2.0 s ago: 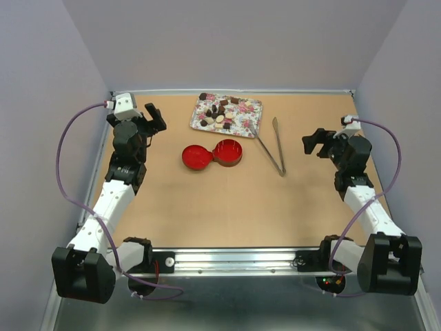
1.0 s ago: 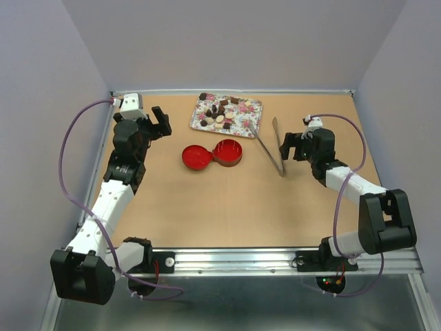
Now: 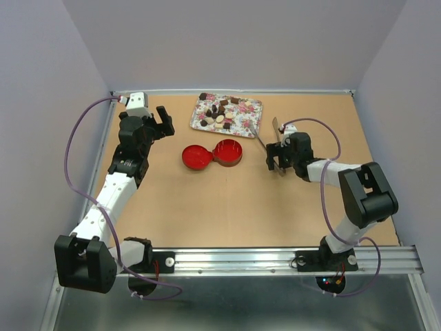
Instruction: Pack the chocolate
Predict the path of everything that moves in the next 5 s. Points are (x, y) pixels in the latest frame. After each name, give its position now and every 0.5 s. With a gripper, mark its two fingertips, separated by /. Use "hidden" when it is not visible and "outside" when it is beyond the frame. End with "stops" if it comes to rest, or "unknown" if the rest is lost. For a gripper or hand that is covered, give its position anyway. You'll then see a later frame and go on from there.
metal tongs: (271, 146) (271, 146) (271, 146) (274, 139) (265, 138) (251, 132) (247, 131) (246, 129) (247, 126) (248, 134) (244, 155)
small white chocolate: (229, 115) (229, 115) (229, 115) (229, 115) (229, 115) (229, 115) (229, 115) (230, 113) (231, 109) (231, 116) (223, 137)
robot's right gripper: (265, 161)/(284, 155) (264, 157)/(282, 152) (269, 155)/(278, 152) (274, 145)/(281, 143) (263, 143)/(270, 140) (249, 137)/(257, 134) (245, 138)/(254, 134) (243, 136)/(250, 132) (244, 134)/(250, 132) (248, 139)/(253, 136) (244, 161)/(249, 158)

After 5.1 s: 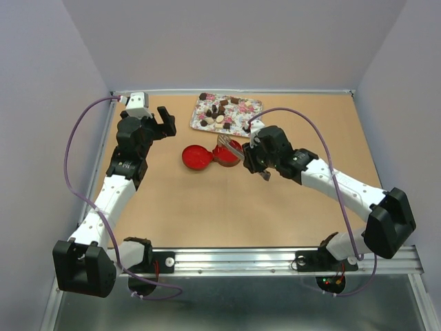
metal tongs: (243, 158) (248, 161) (247, 162) (243, 148) (240, 142) (240, 140) (239, 140) (241, 137) (243, 133) (248, 144) (253, 156)
small white chocolate: (222, 140) (230, 146) (234, 150) stops
dark square chocolate: (227, 126) (227, 126) (227, 126) (227, 126) (227, 126) (227, 126) (228, 125) (230, 120) (231, 114) (231, 127) (232, 141)
robot's right gripper: (245, 163)/(250, 160) (247, 168)/(254, 164) (247, 168)/(255, 164) (240, 152)/(249, 148) (241, 146)/(249, 143) (240, 147)/(248, 143) (238, 145)/(245, 142) (240, 144)/(245, 142) (243, 135)/(249, 133) (252, 150)/(257, 148) (252, 163)/(257, 161)

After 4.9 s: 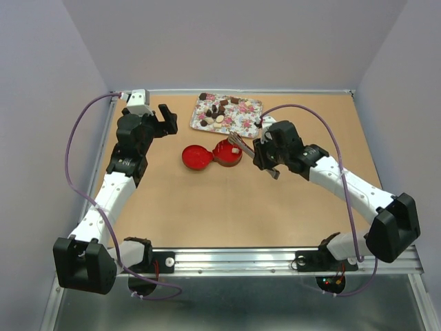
metal tongs: (253, 155) (252, 159) (254, 147) (261, 133) (262, 123) (260, 120) (258, 118) (259, 117) (261, 117) (257, 137) (252, 157)
dark square chocolate: (232, 138) (229, 154) stops
white square chocolate: (248, 103) (248, 103) (248, 103) (248, 103) (248, 103) (248, 103) (248, 103) (248, 101) (248, 100) (239, 119) (230, 138)
robot's right gripper: (253, 162)/(258, 159) (250, 167)/(257, 163) (252, 161)/(260, 158) (261, 136)/(269, 133) (261, 128)/(270, 126) (259, 126)/(268, 123) (258, 124)/(266, 121) (259, 124)/(264, 122) (264, 117)/(270, 115) (258, 142)/(263, 140) (251, 163)/(256, 161)

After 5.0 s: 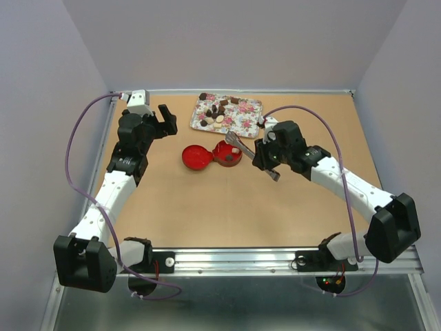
metal tongs: (252, 157) (252, 161) (252, 160) (243, 137) (236, 136) (233, 134) (232, 135) stops
white square chocolate: (230, 138) (222, 148) (219, 150) stops
robot's right gripper: (251, 163)/(256, 161) (248, 169)/(255, 166) (249, 168)/(256, 164) (241, 143)/(249, 140) (235, 142)/(245, 138) (231, 139)/(241, 136) (231, 142)/(241, 139) (228, 141)/(238, 137) (228, 138)/(238, 134) (227, 142)/(236, 138) (230, 143)/(238, 140)

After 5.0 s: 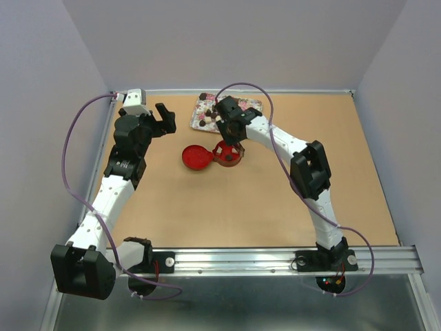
metal tongs: (229, 135) (232, 131) (241, 149) (250, 165) (247, 162) (241, 149) (238, 141) (236, 134) (233, 129) stops
white rectangular chocolate: (218, 121) (220, 117) (226, 135) (231, 151) (229, 155) stops
robot's right gripper: (230, 143)/(238, 139) (233, 139)/(240, 136) (244, 144)/(250, 141) (251, 169)/(257, 166) (245, 169)/(255, 164) (240, 155)/(250, 151) (226, 140)/(235, 135) (232, 136)/(241, 132) stops

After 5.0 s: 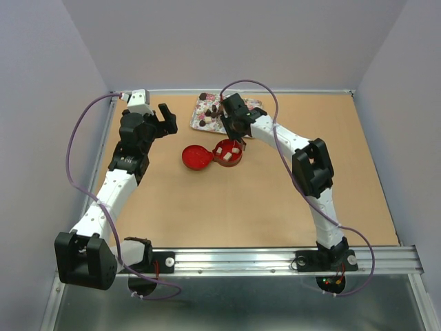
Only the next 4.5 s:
metal tongs: (232, 129) (235, 126) (240, 141) (245, 154) (246, 154) (247, 149) (236, 128) (240, 125) (238, 124) (236, 123)
white oval chocolate: hidden (222, 112) (223, 128) (227, 141) (223, 154) stops
robot's right gripper: (232, 136)/(238, 134) (236, 132)/(242, 130) (242, 145)/(247, 142) (245, 161)/(251, 158) (244, 161)/(252, 158) (244, 152)/(252, 149) (235, 134)/(243, 131) (237, 128)/(245, 125) (234, 129)/(241, 126) (232, 130)/(240, 127)

